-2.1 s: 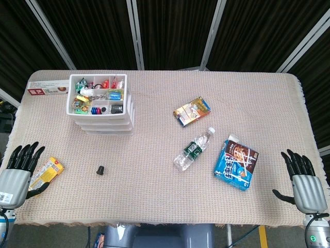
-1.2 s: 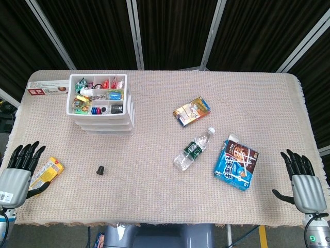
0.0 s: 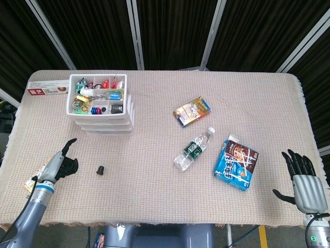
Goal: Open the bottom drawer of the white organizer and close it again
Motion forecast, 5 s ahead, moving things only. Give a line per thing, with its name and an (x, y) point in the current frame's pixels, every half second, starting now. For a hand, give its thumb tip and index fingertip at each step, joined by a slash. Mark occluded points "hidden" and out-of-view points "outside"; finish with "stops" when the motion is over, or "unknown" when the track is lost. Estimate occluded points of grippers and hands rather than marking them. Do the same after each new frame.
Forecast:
left robot hand: (76, 159)/(76, 139) (94, 149)/(94, 131) (105, 146)/(105, 129) (110, 144)/(113, 131) (110, 143)/(112, 130) (109, 143)/(111, 129) (112, 140)/(115, 129) (114, 140)/(116, 129) (114, 141)/(118, 130) (110, 148)/(116, 138) (104, 150)/(111, 139)

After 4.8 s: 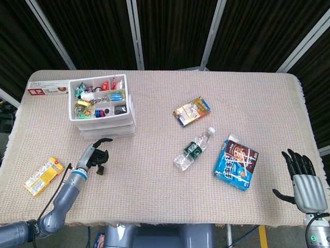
clear plastic drawer: (108, 121) (108, 121) (108, 121) (108, 122) (108, 126) (108, 134) (108, 138) stops
left robot hand: (107, 150)/(112, 140) (101, 150)/(109, 136) (96, 146)/(104, 132) (93, 144)/(101, 132) (92, 144)/(99, 138) (92, 150)/(98, 146) (93, 155)/(99, 152) (96, 163)/(100, 141) (93, 175)/(96, 157) (90, 182)/(100, 167) (92, 179)/(103, 170)

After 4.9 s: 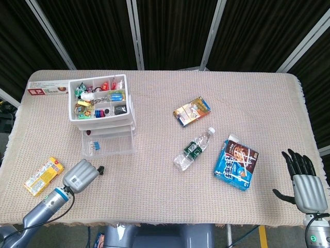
small black cap: (101, 171) hidden hidden hidden hidden hidden hidden hidden (106, 147) stops
left robot hand: (91, 180)/(103, 170) (96, 177)/(107, 168) (100, 175)/(109, 168) (102, 174)/(108, 169) (103, 174)/(108, 171) (105, 174)/(110, 170) (106, 161)/(111, 157) (104, 148)/(111, 142) (103, 149)/(112, 135) (113, 164)/(119, 153) (113, 176)/(121, 165)

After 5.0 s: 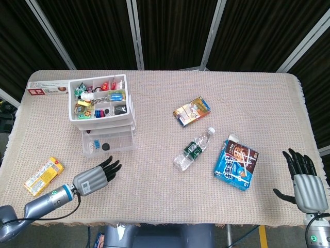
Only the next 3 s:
clear plastic drawer: (108, 137) (108, 136) (106, 130) (105, 125) (106, 121) stops
small black cap: (106, 147) (106, 145) (102, 138) (100, 132) (101, 128) stops
left robot hand: (113, 176)/(121, 165) (114, 169)/(121, 159) (110, 163)/(116, 152) (107, 156)/(112, 146) (104, 151)/(108, 140) (105, 151)/(108, 142) (80, 168)/(90, 142)

